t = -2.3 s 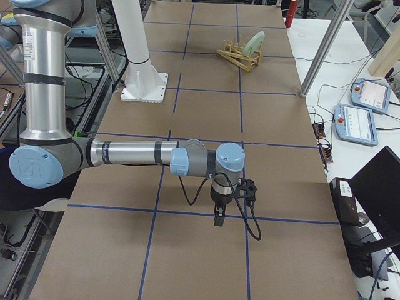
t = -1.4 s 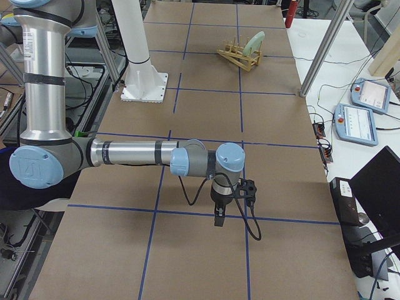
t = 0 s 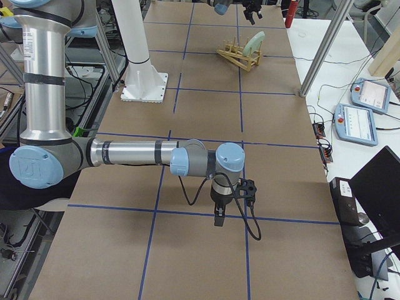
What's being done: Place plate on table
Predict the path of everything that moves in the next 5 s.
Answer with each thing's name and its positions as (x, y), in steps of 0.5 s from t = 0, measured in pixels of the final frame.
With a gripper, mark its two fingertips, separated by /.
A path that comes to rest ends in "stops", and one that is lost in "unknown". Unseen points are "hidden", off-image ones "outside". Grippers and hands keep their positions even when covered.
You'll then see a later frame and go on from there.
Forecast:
pale green plate: (253, 44) (253, 44) (253, 44) (253, 43) (254, 40) (255, 34) (250, 28) (244, 23) (229, 38) (214, 59) (213, 64)
right gripper: (254, 24)/(261, 18) (254, 34)/(262, 28) (257, 35)/(261, 32) (259, 35)/(260, 33) (258, 31)/(260, 29) (258, 25)/(259, 23) (251, 21)/(253, 19) (245, 17)/(247, 15) (227, 38)/(227, 36) (209, 65)/(208, 63) (208, 68)/(206, 67)

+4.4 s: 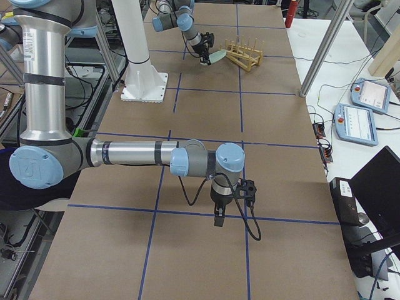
pale green plate: (214, 58) (213, 63) (212, 68) (211, 71) stops
right gripper: (209, 64)/(208, 62) (208, 68)/(207, 66) (207, 71)/(205, 69) (211, 66)/(209, 64) (229, 40)/(228, 38) (240, 24)/(240, 21) outside outside outside outside outside

